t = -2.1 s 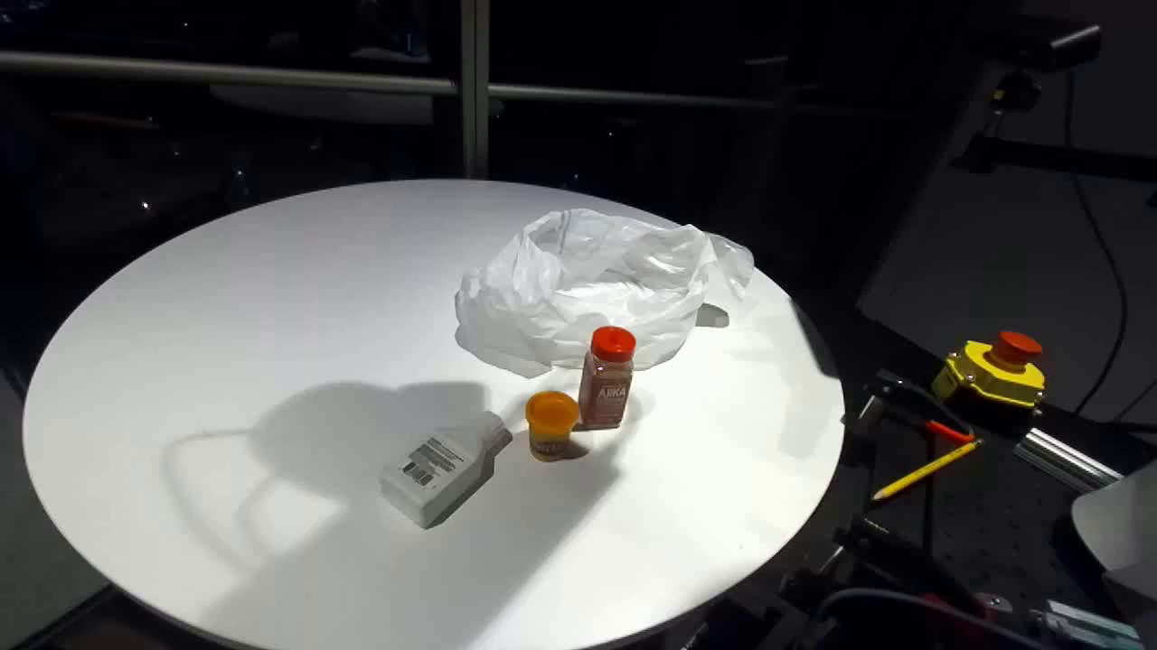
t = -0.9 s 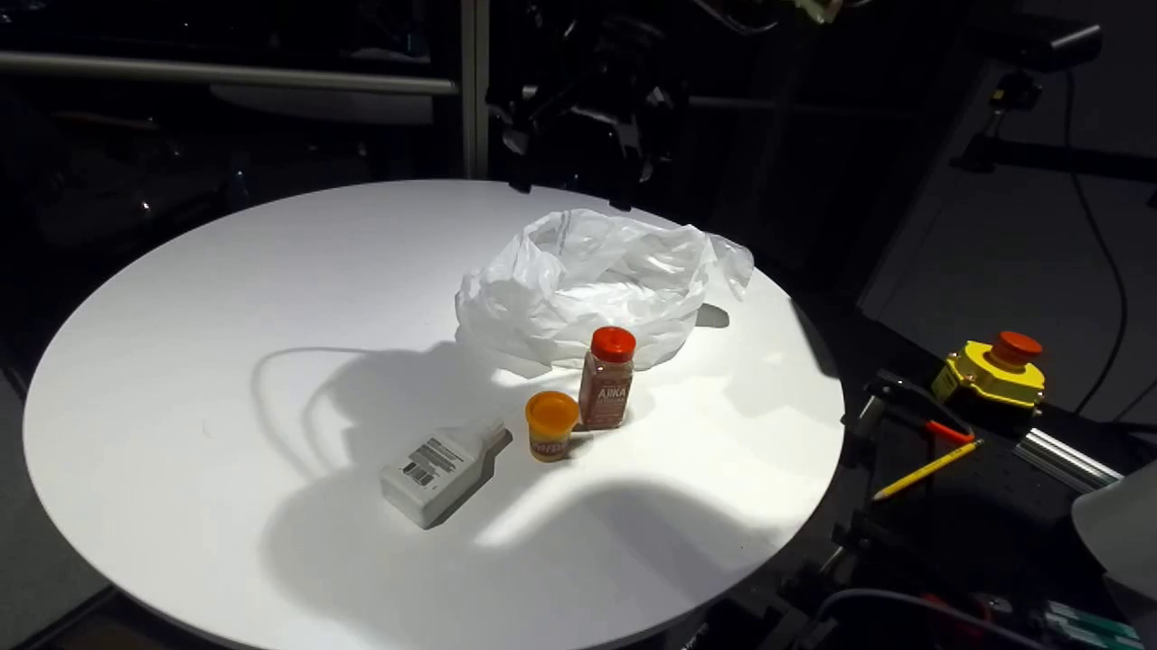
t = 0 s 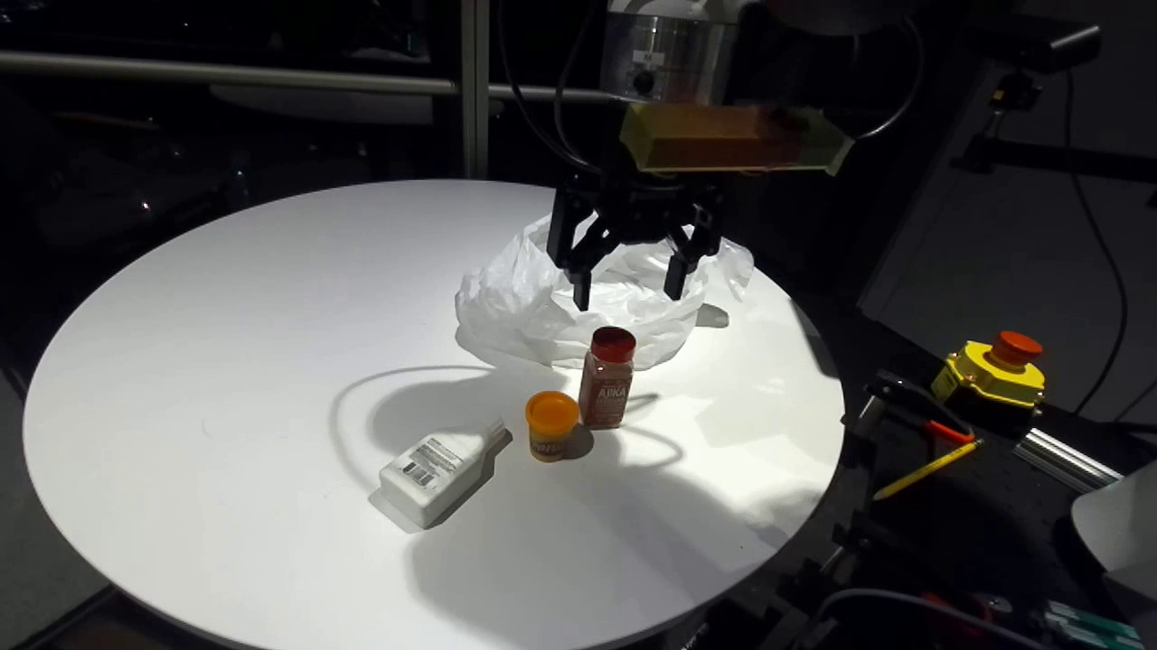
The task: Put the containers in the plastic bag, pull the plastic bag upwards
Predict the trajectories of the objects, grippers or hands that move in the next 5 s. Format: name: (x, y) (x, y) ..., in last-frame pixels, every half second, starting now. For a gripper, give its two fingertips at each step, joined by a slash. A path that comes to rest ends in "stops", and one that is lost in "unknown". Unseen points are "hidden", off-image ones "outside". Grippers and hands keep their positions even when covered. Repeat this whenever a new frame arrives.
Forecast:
red-capped spice jar: (606, 377) (606, 377) (606, 377) (609, 357) (620, 263) (602, 203) (616, 217) (627, 244) (619, 261) (614, 269) (613, 273)
gripper: (667, 295)/(584, 306) (662, 340)/(580, 348) (630, 348)/(578, 350) (630, 345)/(589, 347) (647, 215)/(601, 210) (624, 151)/(583, 142) (630, 192)/(594, 188) (651, 222)/(618, 218) (637, 242)/(606, 237) (648, 227)/(599, 220) (664, 172)/(601, 165)

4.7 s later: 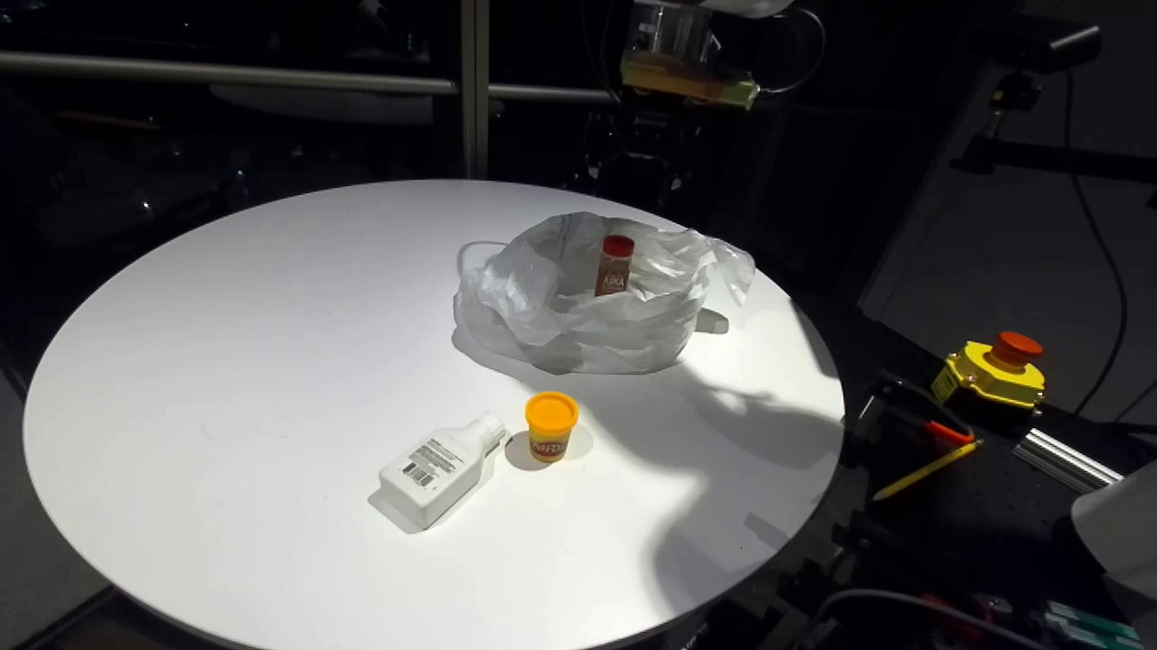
orange Play-Doh tub: (551, 424) (551, 424) (551, 424) (551, 424) (551, 411) (551, 359) (551, 308) (571, 265) (586, 249) (570, 267) (553, 288)
gripper: (661, 202)/(600, 195) (658, 172)/(591, 167) (626, 265)/(556, 279) (595, 367)/(530, 407) (576, 402)/(517, 445) (557, 391)/(520, 412) (558, 326)/(517, 341) (585, 228)/(544, 237) (608, 234)/(571, 242) (584, 261)/(550, 268) (564, 274)/(528, 280)

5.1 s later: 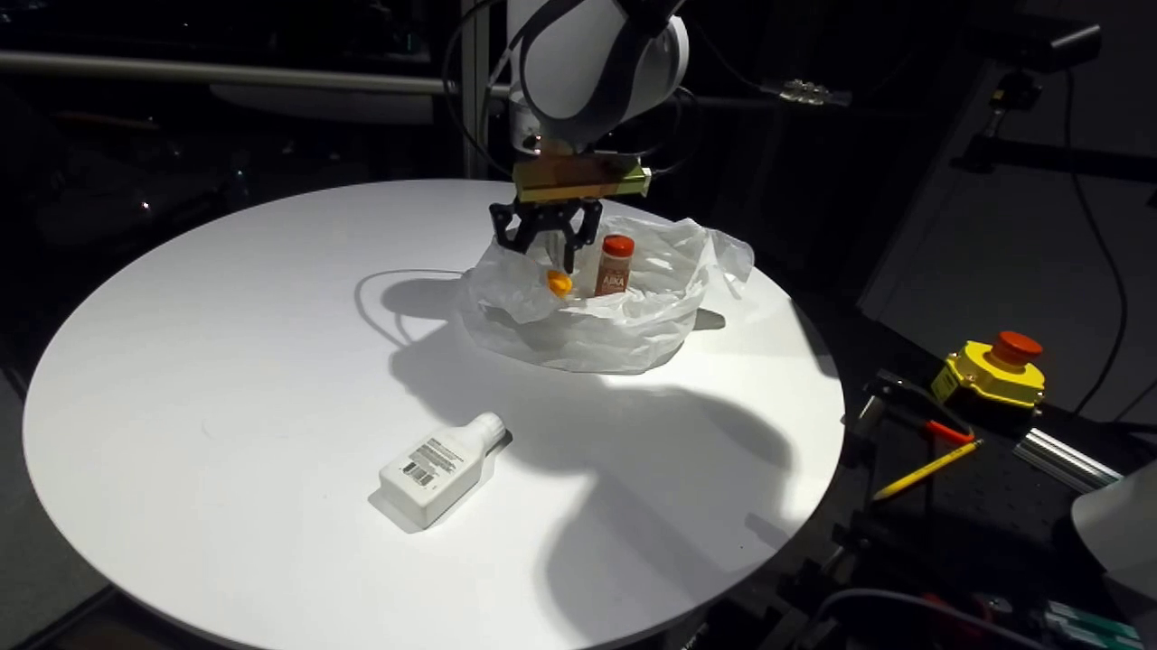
white bottle with barcode: (441, 469) (441, 469) (441, 469) (441, 469) (441, 469) (441, 469) (446, 437) (455, 377) (463, 317) (548, 217) (568, 232)
gripper: (566, 270)/(525, 276) (595, 209)/(534, 214) (621, 224)/(543, 218) (559, 388)/(460, 364) (523, 472)/(421, 439) (499, 487)/(403, 448) (478, 489)/(388, 449) (465, 471)/(409, 449) (482, 349)/(428, 333) (566, 216)/(523, 210) (593, 211)/(555, 210)

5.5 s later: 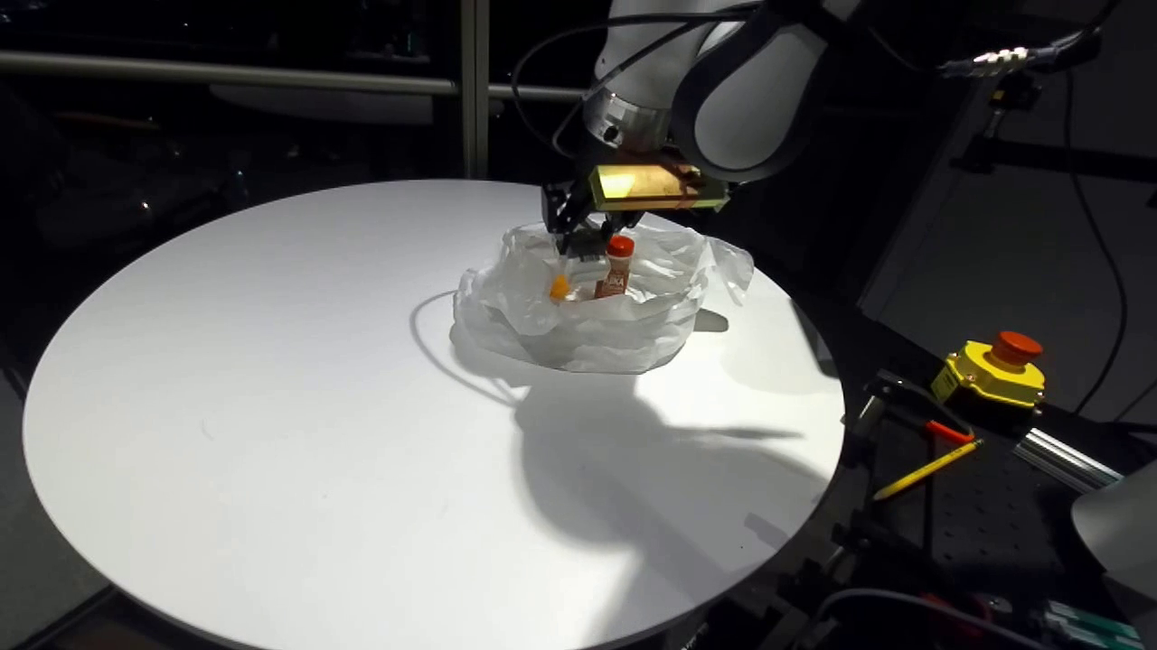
white bottle with barcode: (584, 258) (577, 277) (580, 288) stops
gripper: (597, 246)/(561, 249) (585, 260)/(550, 265) (590, 250)/(551, 260) (599, 230)/(547, 245) (619, 218)/(560, 229) (598, 242)/(535, 244) (551, 240)/(489, 235) (532, 243)/(473, 238) (528, 251)/(474, 249) (510, 265)/(487, 264) (516, 264)/(512, 264)

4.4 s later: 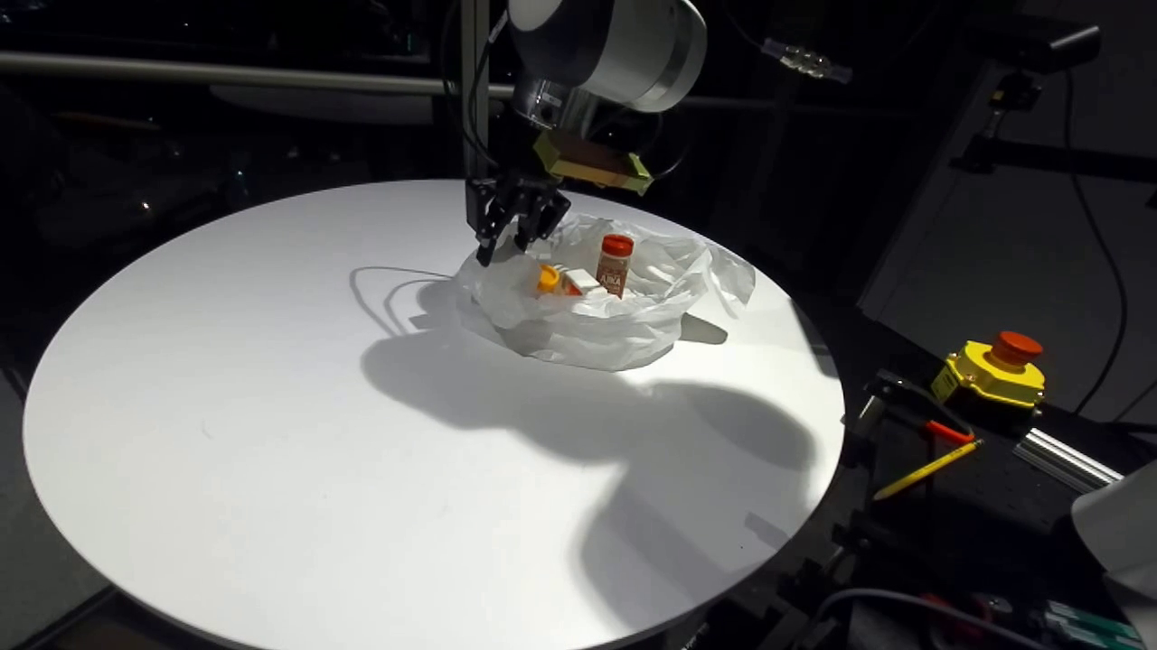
gripper: (512, 262)/(483, 262) (511, 265)/(506, 265) (543, 254)/(537, 254) (572, 199)/(566, 197) (575, 178)/(569, 177) (579, 153)/(534, 131) (622, 199)/(560, 177) (693, 207)/(627, 191) (724, 248)/(654, 228) (711, 285)/(649, 258) (697, 285)/(658, 260)

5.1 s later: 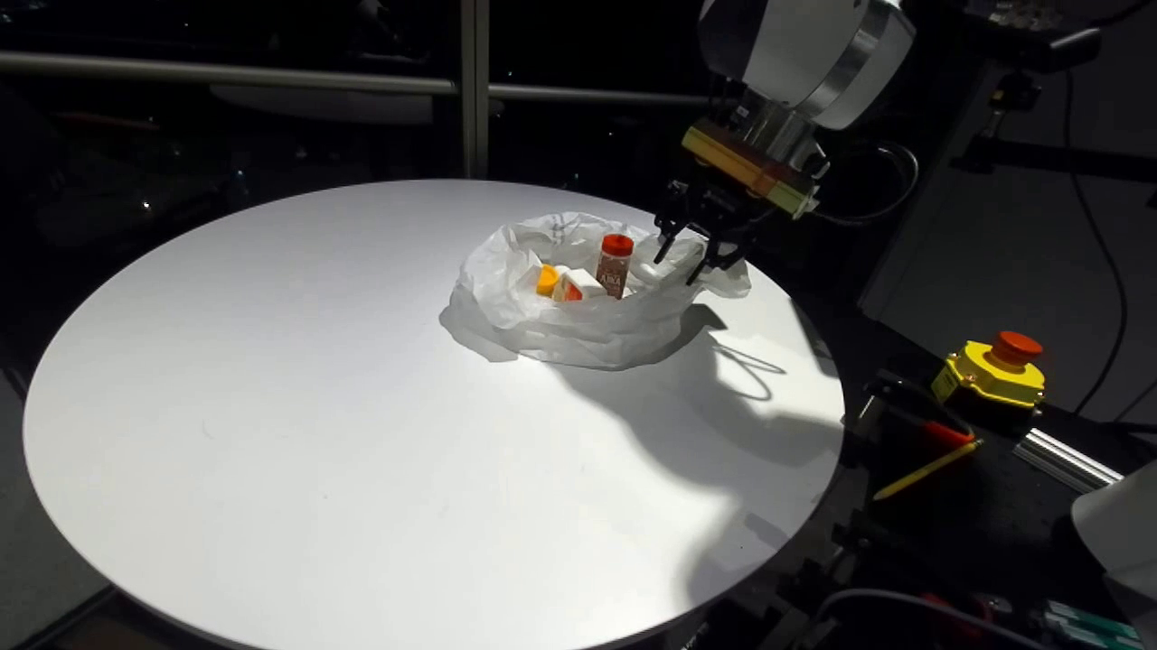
white plastic bag: (589, 291) (579, 286) (566, 274) (559, 257) stops
gripper: (689, 283)/(658, 263) (656, 270)/(656, 270) (622, 209)/(621, 208) (604, 142)/(604, 142) (593, 152)/(593, 151) (606, 118)/(583, 78) (607, 90)/(540, 15) (563, 128)/(480, 85) (485, 164)/(390, 144) (471, 191)/(383, 184) (515, 214)/(441, 216)

